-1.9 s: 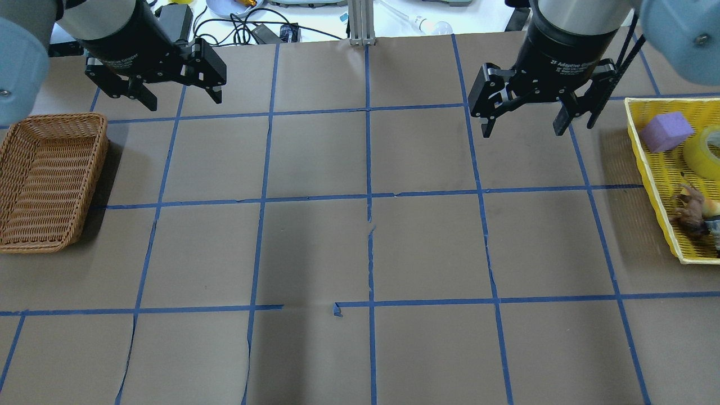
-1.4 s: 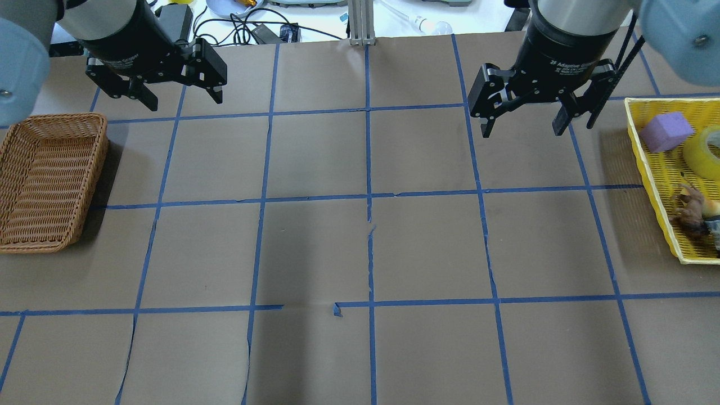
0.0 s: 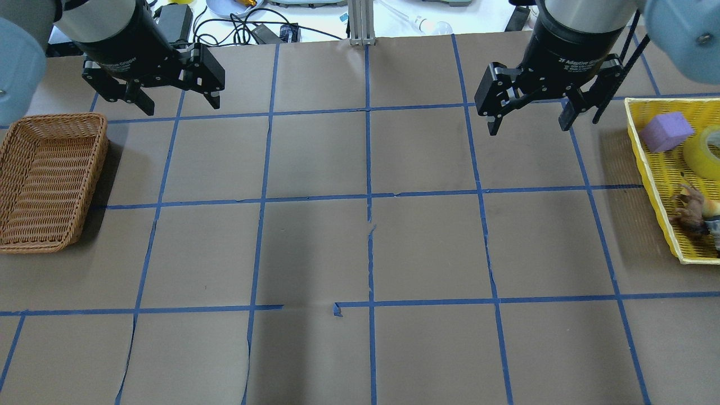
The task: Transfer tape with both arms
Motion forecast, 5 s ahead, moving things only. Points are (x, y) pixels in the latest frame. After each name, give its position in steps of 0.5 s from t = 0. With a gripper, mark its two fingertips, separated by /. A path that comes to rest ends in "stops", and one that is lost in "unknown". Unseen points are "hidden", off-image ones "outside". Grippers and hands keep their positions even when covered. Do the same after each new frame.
yellow tape roll: (709, 153) (709, 153) (709, 153) (709, 153) (709, 153) (709, 153) (709, 153) (709, 153) hidden hidden (591, 118)
robot's right gripper: (494, 130)/(561, 126) (495, 130)/(562, 126) (553, 122)/(613, 105) (696, 115)/outside outside (713, 148)/outside (702, 160)/outside (704, 161)/outside outside outside (564, 110)/(576, 110)

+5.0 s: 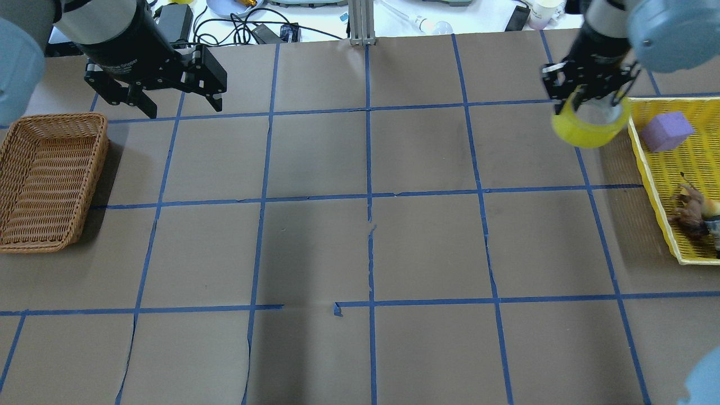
yellow tape roll: (591, 118) (476, 170) (390, 214) (374, 229) (370, 234) (370, 234) (370, 234) (370, 234) (369, 230) (366, 221) (363, 212)
robot's left gripper: (158, 114)/(218, 107) (158, 114)/(217, 107) (158, 114)/(217, 107) (157, 114)/(217, 107) (158, 114)/(217, 107) (163, 119)/(222, 112) (223, 145)/(278, 144) (292, 189)/(337, 188) (330, 217)/(369, 216) (338, 231)/(370, 231) (346, 226)/(355, 226)
robot's right gripper: (561, 111)/(573, 111) (412, 160)/(422, 162) (367, 200)/(375, 203) (351, 216)/(359, 220) (342, 213)/(366, 223) (368, 155)/(412, 168) (462, 122)/(517, 127) (512, 127)/(578, 127) (508, 135)/(574, 131) (504, 138)/(566, 131) (503, 139)/(566, 132)

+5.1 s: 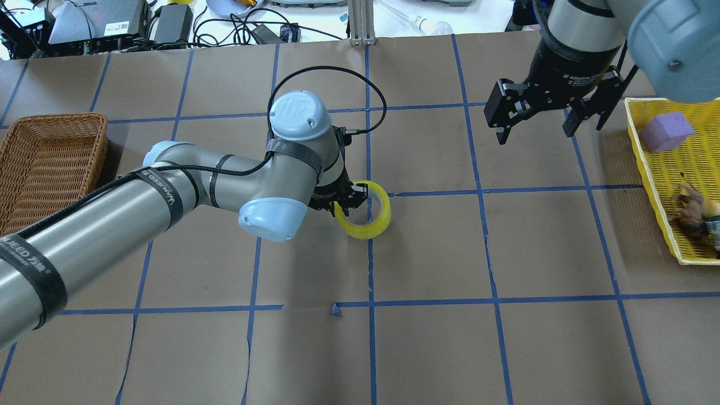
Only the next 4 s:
yellow tape roll: (362, 209) (268, 156) (147, 158) (44, 178) (35, 185) (47, 188) stops
robot's left gripper: (337, 213)/(346, 213) (252, 156)/(263, 156) (124, 152)/(133, 152) (16, 173)/(24, 175) (14, 178)/(22, 181) (22, 170)/(34, 175) (58, 118)/(83, 127) (156, 98)/(193, 99) (188, 134)/(243, 130)

